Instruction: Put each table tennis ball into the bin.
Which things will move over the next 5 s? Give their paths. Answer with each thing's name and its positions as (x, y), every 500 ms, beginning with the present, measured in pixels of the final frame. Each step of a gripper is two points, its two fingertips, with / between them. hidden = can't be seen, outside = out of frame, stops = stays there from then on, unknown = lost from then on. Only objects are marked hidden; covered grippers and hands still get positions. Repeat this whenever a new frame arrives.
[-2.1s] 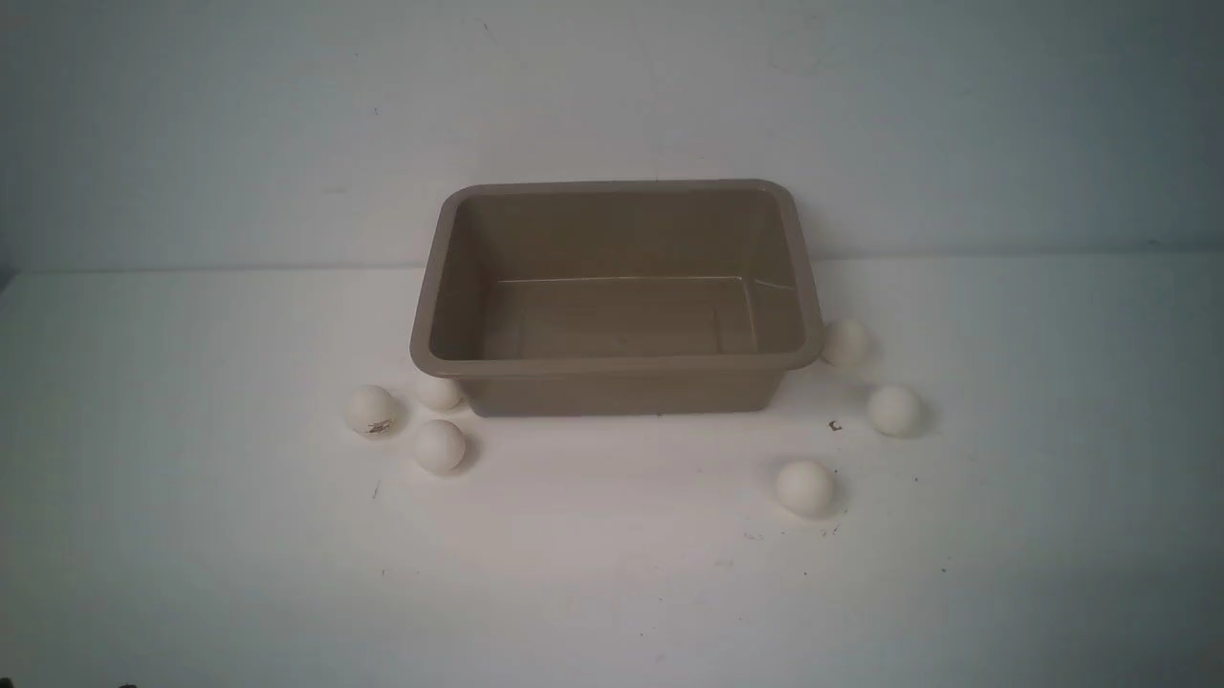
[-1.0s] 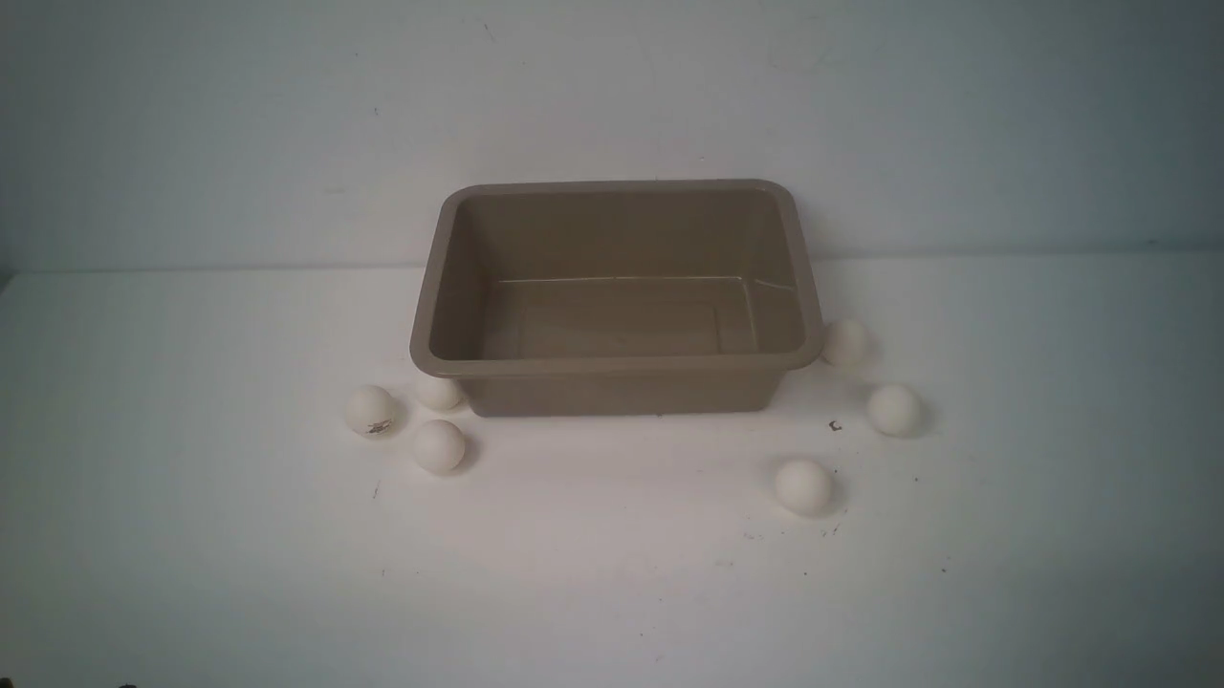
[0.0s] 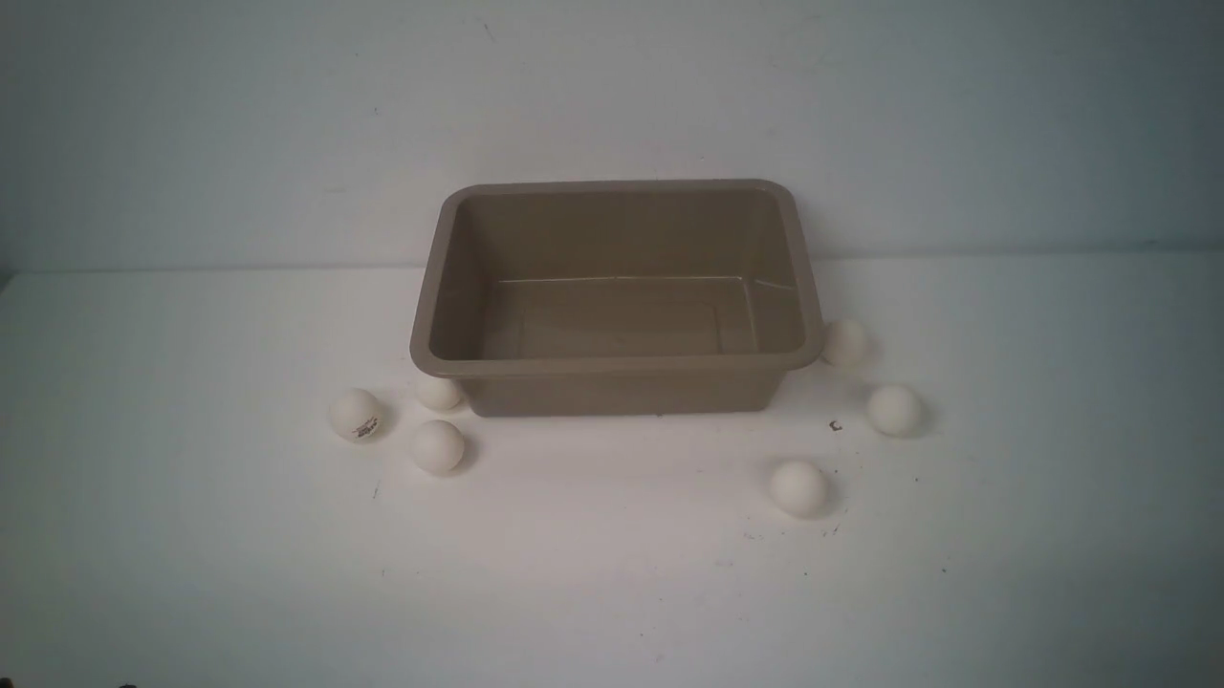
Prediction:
robot's left gripper: outside outside outside outside (71, 670)/(152, 661) (112, 645)/(145, 614) (107, 638)/(133, 604) (111, 597)/(186, 617) (203, 609)/(280, 637) (225, 490)/(295, 515) (288, 674)/outside

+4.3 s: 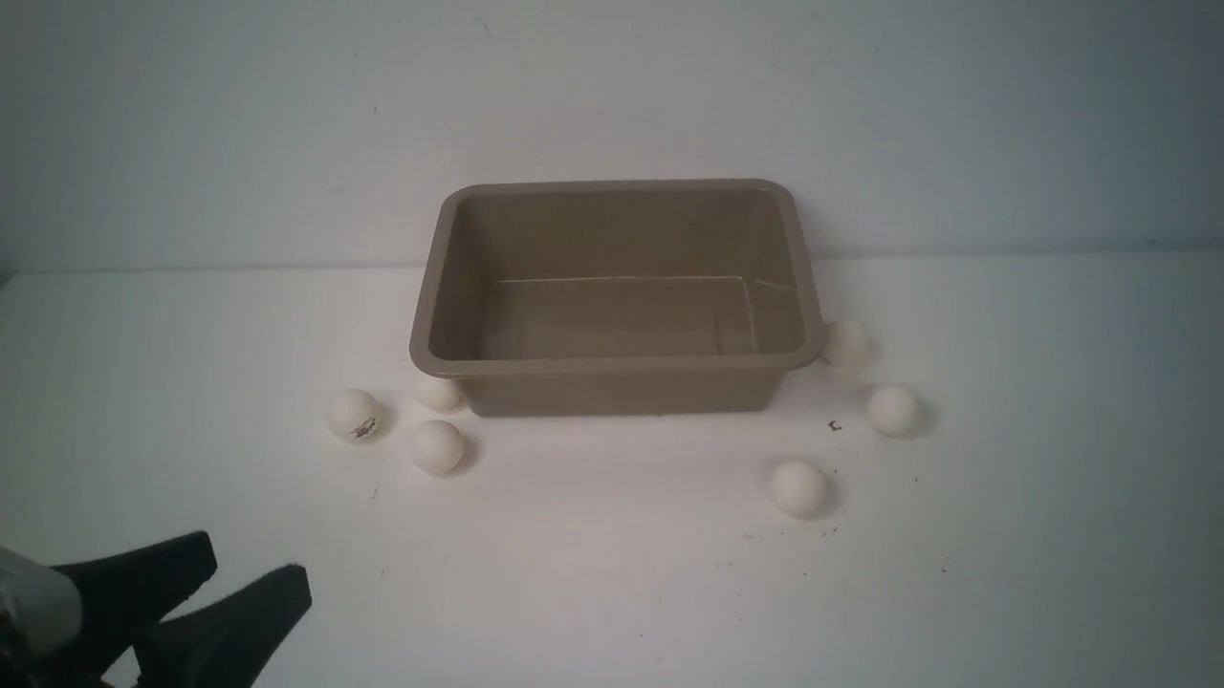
robot's left gripper: (221, 565)/(297, 597) (366, 637)/outside (115, 583)/(206, 623) (1, 502)/(107, 534) (41, 449)/(140, 476) (46, 464)/(144, 491) stops
robot's right gripper: outside outside outside (1120, 638)/(1177, 600) (1071, 430)/(1116, 400) (941, 433)/(979, 397) (854, 486)/(890, 453) (782, 459)/(827, 415) (787, 489)/(829, 444) (783, 503)/(824, 460) (787, 492)/(815, 464)

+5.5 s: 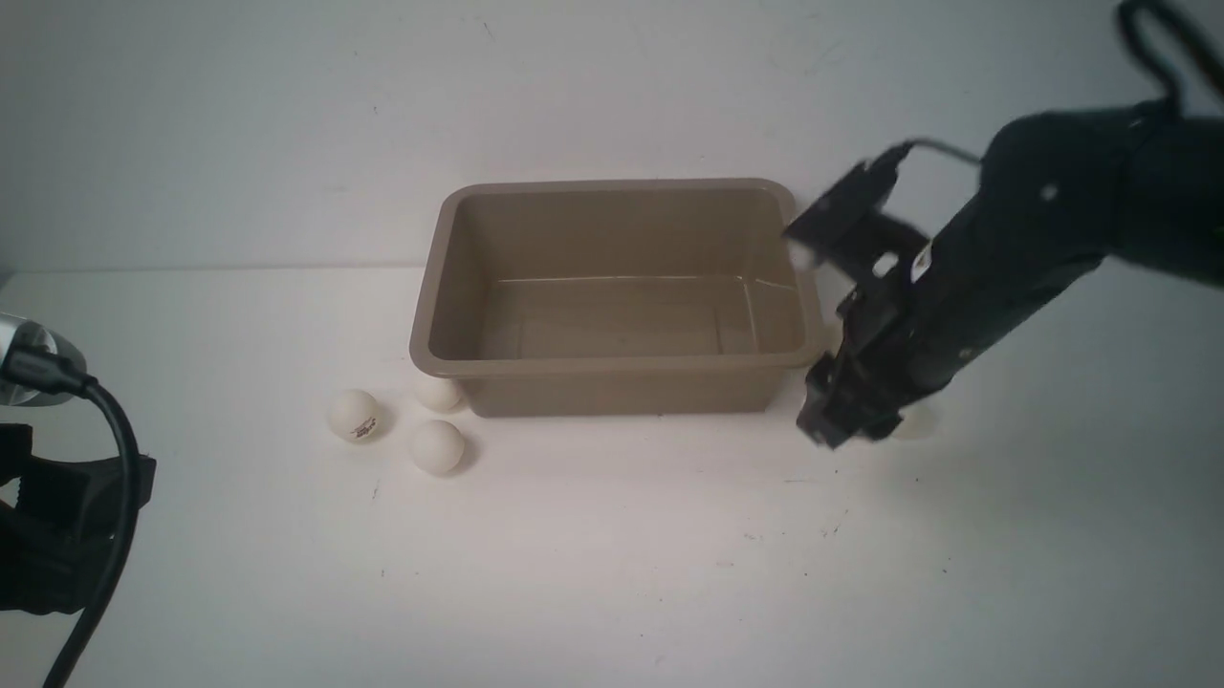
white table tennis ball: (834, 420) (746, 247) (727, 267) (734, 307) (732, 311) (728, 316) stops
robot's right gripper: (816, 433)/(845, 400) (740, 249)/(772, 218) (708, 275)/(736, 249) (746, 238)/(798, 188) (860, 195)/(925, 143) (873, 323)/(937, 280) (896, 413)/(959, 371) (889, 412)/(948, 374) (873, 421)/(931, 391) (863, 406)/(918, 377) (871, 426)/(915, 403)

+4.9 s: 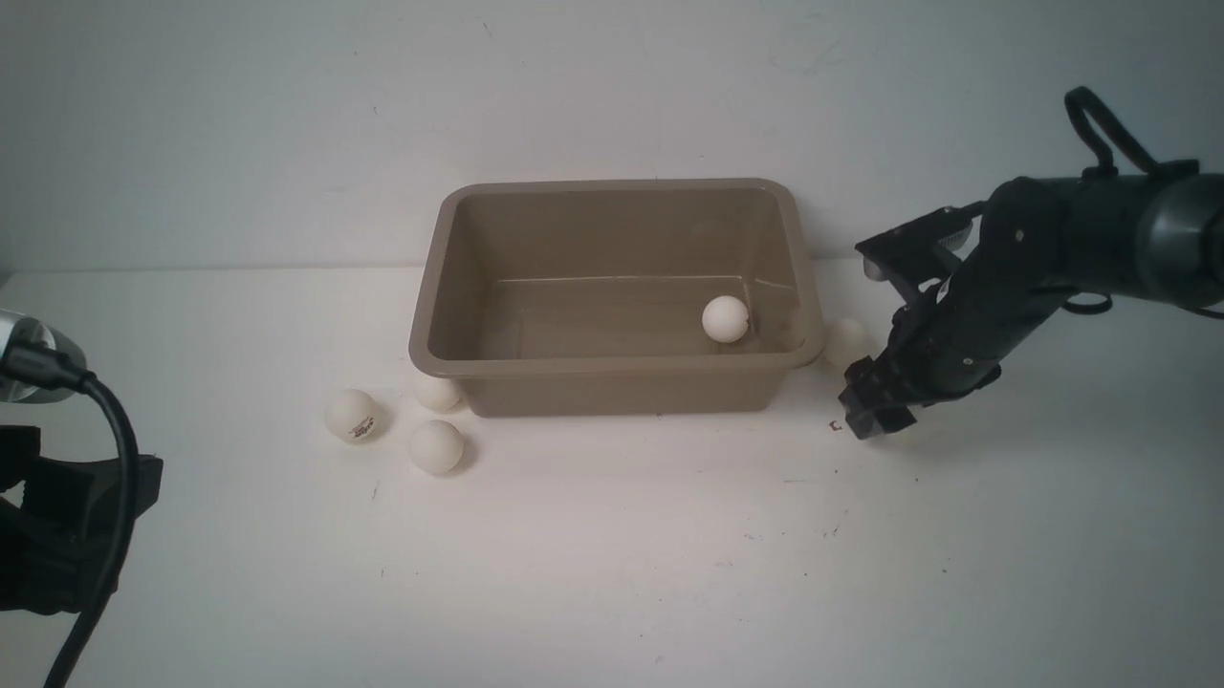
white table tennis ball: (882, 405) (912, 371) (782, 241) hidden hidden hidden (612, 376) (585, 377) (539, 378) hidden (551, 380)
robot's right gripper: (863, 425)/(913, 398) (913, 398)/(949, 374) (770, 248)/(806, 234) (731, 303)/(761, 287) (725, 278)/(767, 249) (718, 89)/(765, 55) outside (1040, 101)/(1112, 75) (888, 279)/(930, 240) (859, 319)/(897, 280) (841, 348)/(874, 316)

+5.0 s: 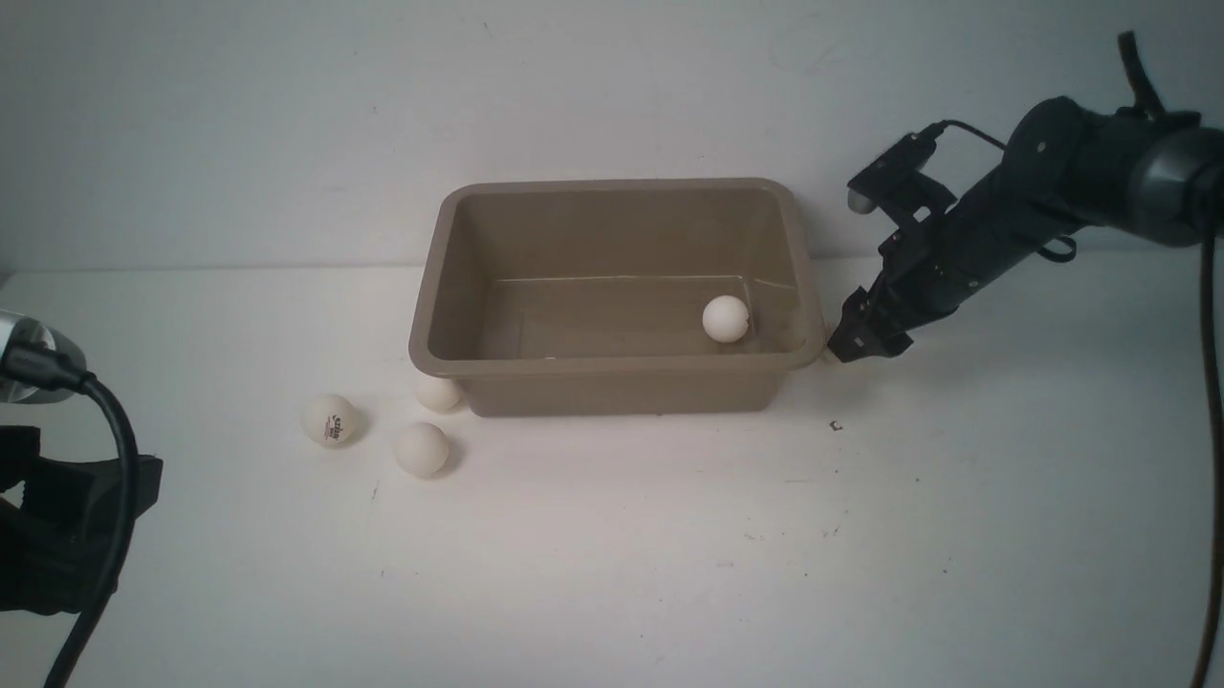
white table tennis ball: (551, 380) (566, 376) (578, 373) stops
white table tennis ball: (845, 342) (845, 340) (831, 317) (762, 213) (708, 210) (592, 294) (513, 342) stops
robot's left gripper: (50, 452)/(149, 478) (50, 452)/(149, 478) (50, 452)/(149, 478) (51, 454)/(149, 480) (51, 454)/(149, 480) (63, 451)/(160, 475) (136, 434)/(218, 465) (172, 255)/(239, 298) (244, 302)/(290, 322) (280, 360)/(322, 375) (296, 384)/(337, 399)
robot's right gripper: (841, 348)/(874, 316) (828, 353)/(859, 324) (834, 327)/(857, 305) (792, 139)/(818, 120) (678, 230)/(700, 209) (673, 203)/(710, 171) (720, 11)/outside (754, 6)/outside (764, 10)/outside stops

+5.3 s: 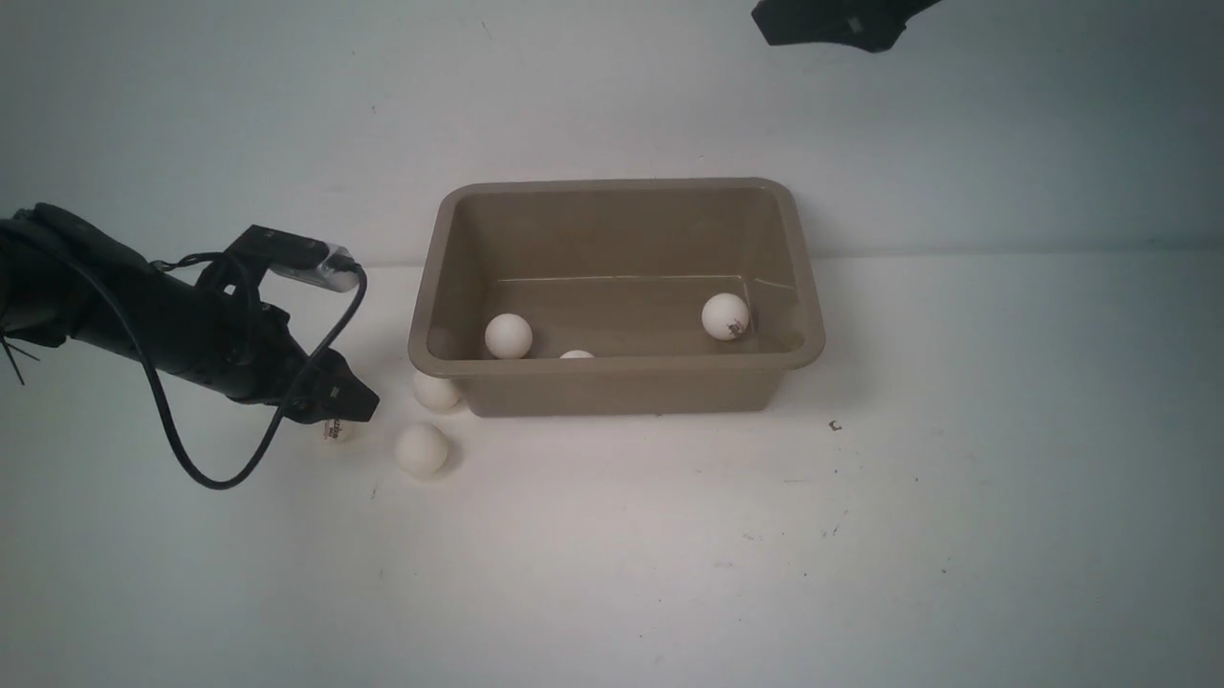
white table tennis ball: (578, 373) (578, 373) (578, 373) (578, 373) (578, 373) hidden (658, 376) (685, 376) hidden (667, 374) (650, 373)
white table tennis ball: (509, 336) (509, 336) (509, 336) (509, 336) (506, 334) (500, 330) (497, 336) (496, 351) stops
white table tennis ball with logo: (329, 420) (325, 422) (326, 383) (406, 297) (520, 276) (615, 308) (700, 277) (727, 277) (718, 273) (705, 273) (684, 278)
robot's left gripper: (326, 391)/(368, 408) (326, 405)/(357, 418) (326, 410)/(354, 423) (378, 233)/(403, 244) (531, 239)/(554, 260) (501, 207)/(540, 233) (320, 224)/(356, 249) (367, 319)/(390, 354) (362, 372)/(391, 400) (398, 414)/(432, 434) (399, 446)/(430, 463)
robot's right gripper: (764, 18)/outside (764, 23)/outside (766, 23)/outside (767, 15)/outside (767, 15)/outside (766, 26)/outside (767, 27)/outside (753, 77)/(789, 28) stops

